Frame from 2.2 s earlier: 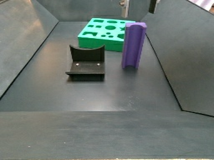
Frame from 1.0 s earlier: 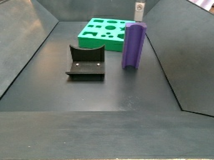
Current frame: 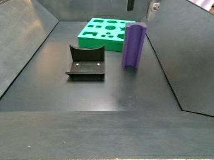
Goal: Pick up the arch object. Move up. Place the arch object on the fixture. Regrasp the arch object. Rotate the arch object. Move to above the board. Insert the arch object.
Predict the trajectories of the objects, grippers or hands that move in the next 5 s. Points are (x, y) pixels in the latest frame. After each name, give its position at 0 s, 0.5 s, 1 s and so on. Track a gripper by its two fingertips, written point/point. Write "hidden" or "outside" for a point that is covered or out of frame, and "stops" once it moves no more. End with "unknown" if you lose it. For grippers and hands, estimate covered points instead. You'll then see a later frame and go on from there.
purple arch block: (134, 45) (134, 45) (134, 45) (134, 45) (134, 45) (135, 43) (139, 34) (145, 20) (150, 6) (145, 0) hidden
gripper: (130, 11)/(148, 19) (126, 11)/(151, 18) (124, 13)/(153, 17) (124, 14)/(153, 16) (124, 24)/(151, 24) (122, 38)/(148, 38) (132, 31)/(145, 31) (139, 10)/(153, 10) outside outside outside

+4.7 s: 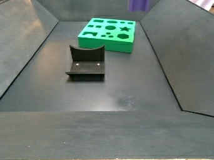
purple arch block: (141, 0) hidden hidden (115, 0) (112, 1) (106, 2) (100, 1) (94, 0) (91, 3) (90, 7) (88, 11)
gripper: outside outside outside outside outside outside outside outside outside outside (82, 1)/(92, 2)

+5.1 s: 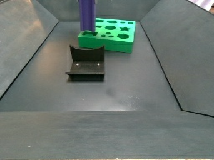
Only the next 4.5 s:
purple arch block: (88, 12) (88, 14) (88, 15) (88, 15) (87, 16) (87, 16) (88, 16) (88, 17) (88, 21) (87, 26)
gripper: (82, 1)/(92, 2) (82, 4)/(92, 5) (82, 5)/(92, 6) (82, 5)/(91, 6) (81, 5)/(90, 6) (81, 5)/(90, 6) (81, 6)/(90, 6) (82, 6)/(91, 7) (82, 14)/(91, 15) (81, 20)/(90, 21)

